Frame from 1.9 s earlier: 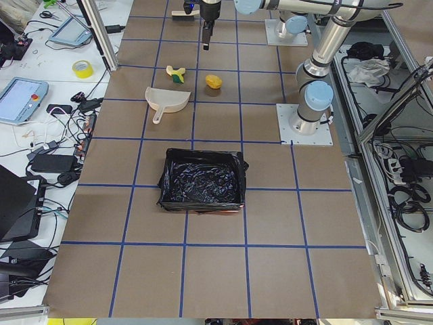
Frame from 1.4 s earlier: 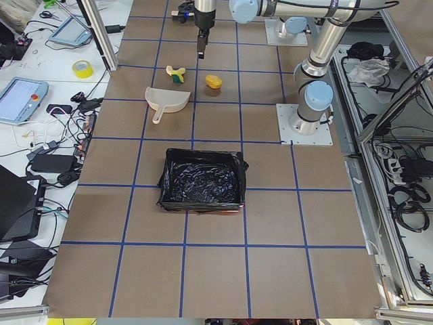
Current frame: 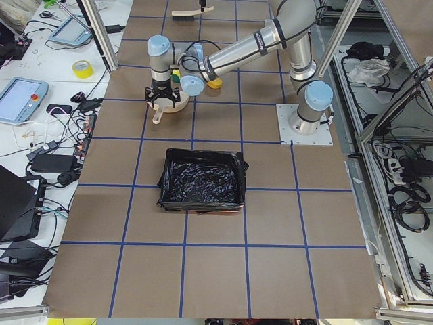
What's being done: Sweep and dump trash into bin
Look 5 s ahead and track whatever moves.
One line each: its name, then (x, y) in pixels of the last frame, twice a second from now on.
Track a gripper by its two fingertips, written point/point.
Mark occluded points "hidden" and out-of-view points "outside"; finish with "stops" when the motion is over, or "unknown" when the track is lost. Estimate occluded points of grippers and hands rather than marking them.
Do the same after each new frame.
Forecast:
hand brush with black bristles: (191, 14) (191, 14) (191, 14) (191, 14) (190, 14) (189, 14) (188, 14) (191, 31) (194, 48) (195, 61) (193, 74)
robot's left gripper: (155, 107)/(174, 106) (151, 112)/(169, 116) (151, 112)/(169, 115) (150, 113)/(167, 116) (153, 116)/(164, 118) (155, 116)/(161, 117) (155, 116)/(162, 117) (158, 115)/(164, 116) stops
robot's right gripper: (202, 13)/(200, 7) (203, 16)/(201, 10) (204, 17)/(203, 12) (203, 15)/(203, 13) (202, 15)/(202, 13) (200, 10)/(199, 8) (201, 17)/(201, 15) (205, 36)/(206, 34) (208, 53)/(208, 51) (207, 64)/(208, 62) (203, 74)/(205, 72)

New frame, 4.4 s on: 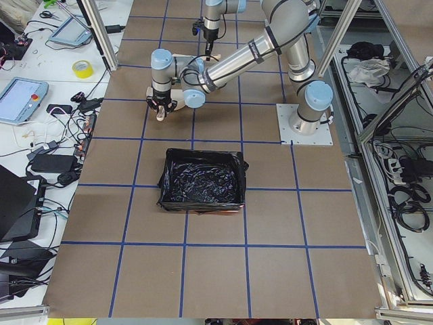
beige dustpan: (168, 101) (168, 101) (168, 101) (168, 101) (169, 101) (177, 101) (184, 102) (185, 103) (183, 103) (178, 103) (177, 102)
hand brush with black bristles: (195, 60) (193, 73) (192, 79) (192, 81) (191, 82) (187, 72) (184, 64) (184, 69) (182, 73) stops
pale curved croissant piece: hidden hidden hidden hidden (173, 94) hidden hidden hidden (179, 86) hidden hidden
yellow and green sponge: hidden (177, 85) (176, 88) (174, 93) (173, 97) hidden hidden hidden hidden hidden hidden
robot's left gripper: (159, 115)/(165, 116) (159, 115)/(165, 116) (159, 115)/(165, 116) (159, 115)/(165, 116) (159, 115)/(165, 116) (161, 114)/(168, 115) (179, 116)/(186, 117) (183, 117)/(190, 118) (177, 117)/(184, 118) (173, 118)/(180, 118) (170, 115)/(176, 115)
robot's right gripper: (207, 63)/(208, 61) (204, 73)/(205, 70) (202, 84)/(203, 82) (200, 91)/(202, 89) (200, 89)/(201, 87) (198, 72)/(199, 69) (199, 64)/(199, 61) (197, 69)/(197, 66) (195, 73)/(195, 70) (193, 78)/(193, 76) (192, 79)/(193, 78)

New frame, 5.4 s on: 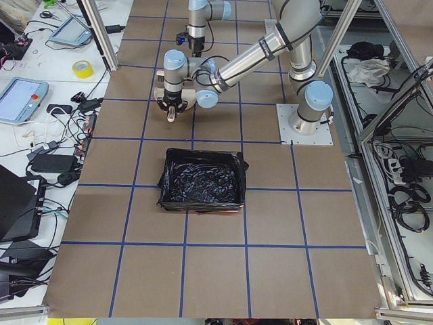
beige dustpan: (175, 102) (175, 102) (175, 102) (175, 102) (175, 102) (175, 102) (175, 101) (176, 101) (176, 100) (186, 99) (202, 99)
hand brush with black bristles: (182, 75) (184, 69) (185, 67) (185, 72) (186, 74) (185, 72) (184, 69) (185, 68) (186, 67) (196, 66) (211, 65)
robot's left gripper: (169, 116)/(175, 117) (168, 116)/(175, 116) (169, 116)/(175, 117) (169, 116)/(175, 117) (169, 116)/(175, 117) (169, 116)/(175, 117) (169, 116)/(175, 117) (169, 116)/(175, 117) (168, 115)/(175, 116) (175, 113)/(182, 114) (199, 109)/(206, 111)
robot's right gripper: (195, 76)/(196, 74) (198, 61)/(198, 58) (196, 69)/(197, 66) (198, 75)/(199, 73) (198, 76)/(199, 74) (196, 69)/(197, 67) (197, 75)/(198, 73) (198, 86)/(199, 84) (199, 78)/(200, 76) (209, 52)/(210, 50) (229, 57)/(230, 54)

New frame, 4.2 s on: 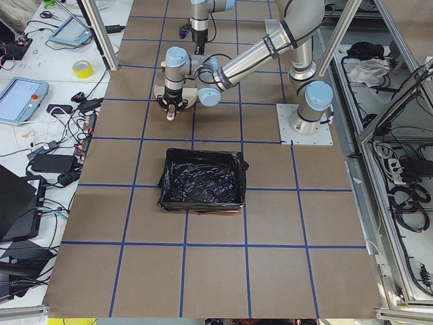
beige dustpan: (176, 100) (192, 99) (207, 99) (215, 100) (214, 102) (212, 102) (209, 101) (207, 100) (199, 94) (195, 99) (194, 111)
hand brush with black bristles: (186, 66) (201, 66) (216, 65) (225, 69) (228, 76) (225, 73) (221, 71) (218, 68) (205, 54) (193, 33) (185, 16)
yellow-orange potato-shaped lump: hidden hidden hidden hidden (212, 82) (206, 84) (201, 86) (195, 87) (187, 80) (182, 84) (179, 96)
pale curved croissant piece: hidden hidden hidden hidden hidden hidden hidden hidden (194, 91) (191, 96) (190, 108)
robot's left gripper: (168, 114)/(175, 115) (183, 111)/(190, 113) (204, 111)/(210, 112) (207, 115)/(213, 117) (207, 116)/(213, 117) (205, 115)/(211, 116) (202, 115)/(208, 116) (201, 114)/(207, 115) (195, 112)/(201, 113) (193, 118)/(200, 118) (201, 146)/(210, 146)
robot's right gripper: (199, 69)/(200, 66) (217, 51)/(218, 48) (233, 62)/(234, 59) (238, 72)/(239, 70) (241, 83)/(241, 80) (241, 90)/(242, 87) (238, 88)/(239, 85) (232, 71)/(232, 68) (220, 56)/(220, 53) (202, 30)/(202, 28) (197, 9)/(197, 7)

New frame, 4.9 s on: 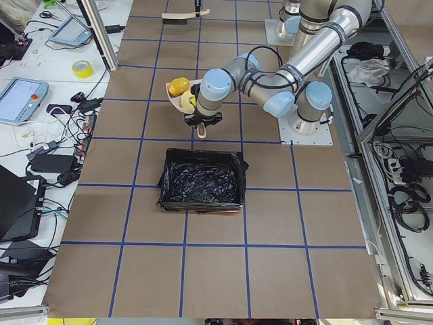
beige dustpan: (193, 103) (198, 133) (203, 163) (204, 185) (195, 180) (187, 175) (180, 164) (160, 141) (131, 111) (142, 103) (155, 97)
hand brush with black bristles: (184, 17) (186, 14) (188, 11) (189, 9) (189, 10) (189, 11) (189, 13) stops
yellow-orange potato-shaped lump: (179, 87) (182, 119) (184, 151) (186, 175) (185, 171) (183, 167) hidden hidden (180, 169) stops
pale curved croissant piece: (189, 100) (193, 129) (198, 158) (199, 181) (191, 183) (183, 185) stops
yellow and green sponge: (195, 103) (200, 133) (205, 162) (208, 186) hidden hidden (184, 198) stops
robot's left gripper: (198, 136)/(206, 136) (207, 175)/(216, 174) (214, 209)/(224, 207) (206, 202)/(217, 201) (198, 193)/(208, 192) (164, 177)/(173, 179) (149, 146)/(158, 149) (132, 118)/(140, 122) (110, 92)/(117, 99) (121, 99)/(128, 104) (142, 108)/(149, 110)
robot's right gripper: (197, 13)/(197, 11) (199, 5)/(199, 3) (200, 8)/(200, 5) (202, 11)/(202, 9) (202, 12)/(202, 10) (202, 13)/(202, 11) (201, 16)/(201, 14) (201, 18)/(202, 16) (200, 19)/(201, 13) (195, 12)/(196, 5) (193, 6)/outside

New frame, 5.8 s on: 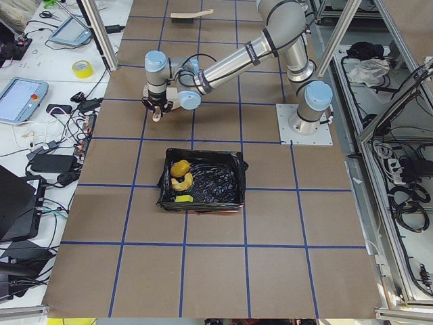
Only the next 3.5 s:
robot's left gripper: (156, 115)/(163, 116) (155, 99)/(172, 101) (168, 69)/(187, 67) (195, 53)/(207, 44) (204, 52)/(205, 39) (208, 50)/(204, 37) stops

